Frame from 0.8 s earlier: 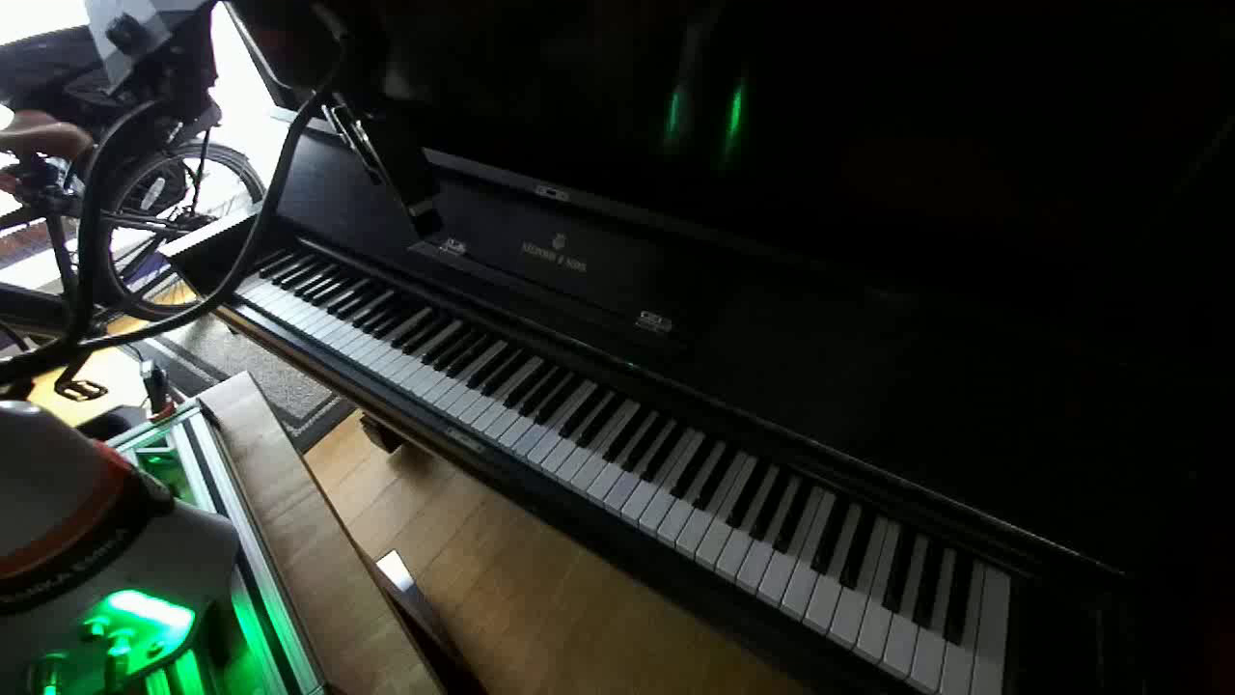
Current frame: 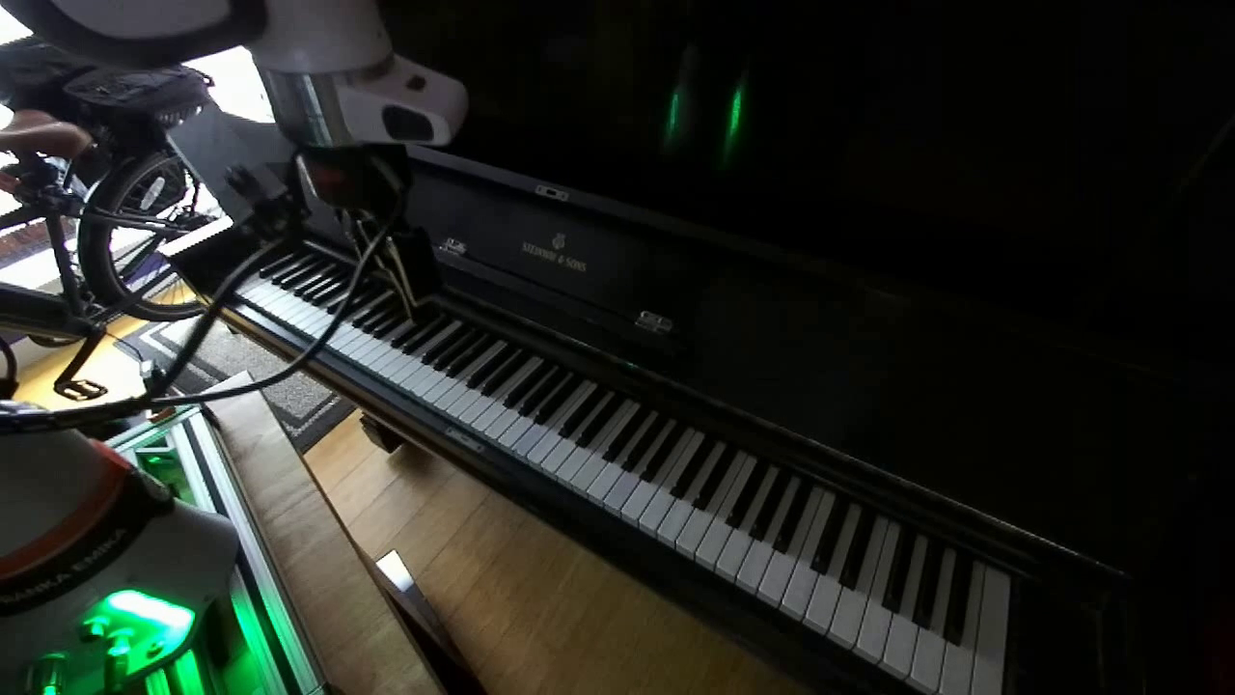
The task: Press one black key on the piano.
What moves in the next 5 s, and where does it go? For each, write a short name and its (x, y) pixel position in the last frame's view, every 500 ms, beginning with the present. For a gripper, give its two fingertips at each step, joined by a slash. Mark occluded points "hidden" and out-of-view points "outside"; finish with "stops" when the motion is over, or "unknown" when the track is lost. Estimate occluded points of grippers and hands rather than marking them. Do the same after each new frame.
gripper: (422, 319)/(379, 276) (466, 373)/(423, 333) (493, 375)/(451, 337) (543, 399)/(501, 363) (547, 401)/(528, 383) (553, 403)/(553, 403) (555, 407)/(555, 406) (556, 406)/(555, 406) (563, 397)/(548, 387) (557, 377)/(514, 349) (546, 347)/(488, 321)

